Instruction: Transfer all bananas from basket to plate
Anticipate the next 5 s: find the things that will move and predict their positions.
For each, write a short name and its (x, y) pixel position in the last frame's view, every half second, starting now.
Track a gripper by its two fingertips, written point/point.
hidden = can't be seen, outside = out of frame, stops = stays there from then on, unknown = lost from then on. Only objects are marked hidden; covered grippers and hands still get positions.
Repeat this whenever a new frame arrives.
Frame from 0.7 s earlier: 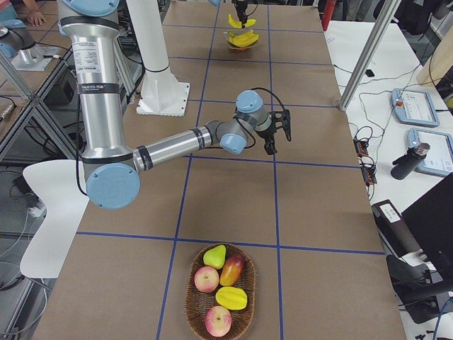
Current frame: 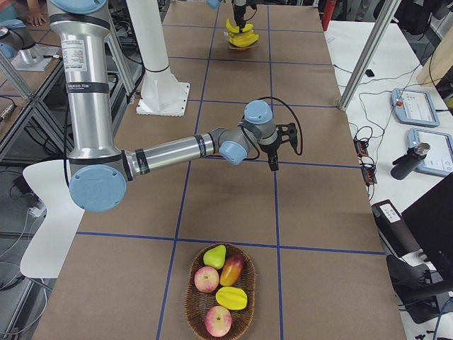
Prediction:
robot's left gripper: (238, 29)/(240, 32) (237, 31)/(239, 34) (236, 31)/(239, 34) (236, 31)/(239, 34) (236, 28)/(240, 34) (239, 23)/(243, 30) (247, 13)/(247, 20) (256, 7)/(252, 13) (257, 6)/(254, 12) (261, 2)/(259, 7) outside/(259, 4)
robot's right gripper: (274, 149)/(276, 168) (275, 150)/(276, 169) (274, 150)/(276, 169) (274, 150)/(276, 169) (274, 151)/(276, 170) (277, 155)/(278, 175) (276, 169)/(277, 190) (265, 188)/(267, 210) (257, 200)/(259, 222) (260, 199)/(261, 222) (262, 198)/(263, 220)

